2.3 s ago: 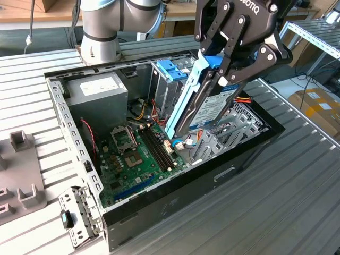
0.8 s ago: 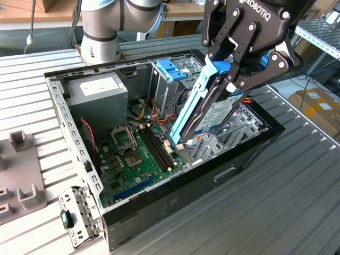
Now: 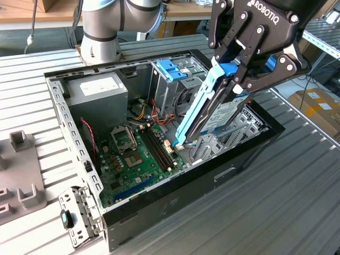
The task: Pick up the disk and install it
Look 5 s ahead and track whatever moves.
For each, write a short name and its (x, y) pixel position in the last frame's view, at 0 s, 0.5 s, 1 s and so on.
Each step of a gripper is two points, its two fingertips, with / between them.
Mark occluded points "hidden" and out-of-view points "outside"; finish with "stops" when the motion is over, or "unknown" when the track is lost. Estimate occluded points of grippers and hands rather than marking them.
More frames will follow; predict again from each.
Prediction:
hard disk in blue caddy: (221, 104) (223, 104) (225, 104) (227, 104) (229, 104) (231, 104) (233, 103) (235, 103) (236, 103) (238, 103) (239, 103)
gripper: (213, 84)/(223, 98) (215, 84)/(226, 98) (217, 84)/(228, 98) (220, 84)/(230, 98) (222, 84)/(232, 98) (224, 84)/(235, 97) (226, 84)/(236, 97) (227, 83)/(238, 97) (229, 83)/(240, 96) (231, 83)/(242, 96) (233, 83)/(244, 96)

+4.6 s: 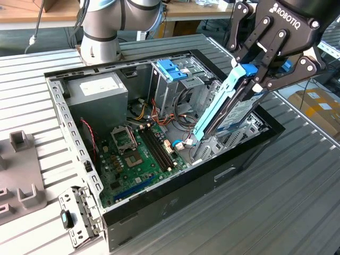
hard disk in blue caddy: (238, 103) (240, 103) (241, 103) (243, 103) (244, 103) (245, 103) (246, 103) stops
gripper: (231, 83)/(242, 96) (233, 83)/(244, 96) (235, 83)/(246, 96) (237, 83)/(248, 95) (239, 82)/(250, 95) (241, 82)/(252, 95) (242, 83)/(252, 95) stops

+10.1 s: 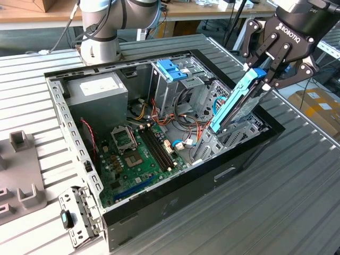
hard disk in blue caddy: (247, 102) (247, 103) (246, 104) (245, 105) (244, 106) (243, 107) (243, 108) stops
gripper: (244, 83)/(253, 93) (244, 83)/(254, 93) (244, 85)/(253, 95) (243, 86)/(252, 96) (242, 88)/(251, 98) (241, 90)/(250, 100) (240, 91)/(249, 101) (239, 92)/(248, 102) (239, 93)/(248, 103) stops

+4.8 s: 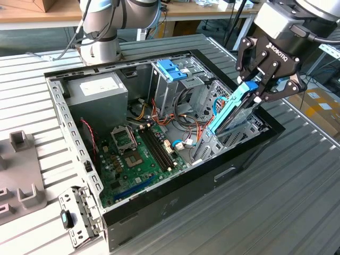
hard disk in blue caddy: (241, 109) (240, 110) (240, 110) (240, 111) (239, 112) (236, 116) (229, 124) (222, 133) (219, 136) stops
gripper: (238, 94)/(247, 104) (238, 95)/(246, 105) (237, 96)/(245, 106) (236, 98)/(245, 107) (236, 99)/(244, 109) (235, 100)/(243, 110) (234, 101)/(243, 111) (234, 102)/(242, 111) (235, 100)/(244, 110) (238, 103)/(241, 107) (239, 105)/(239, 105)

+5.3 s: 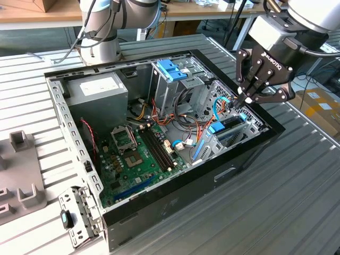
gripper: (239, 105)/(239, 105) (241, 104)/(241, 104) (243, 103)/(244, 103) (246, 102)/(246, 103) (247, 102)/(248, 103) (250, 102)/(250, 102) (252, 101)/(252, 101) (254, 100)/(255, 100) (257, 99)/(257, 99) (258, 98)/(259, 98) (260, 99)/(260, 99)

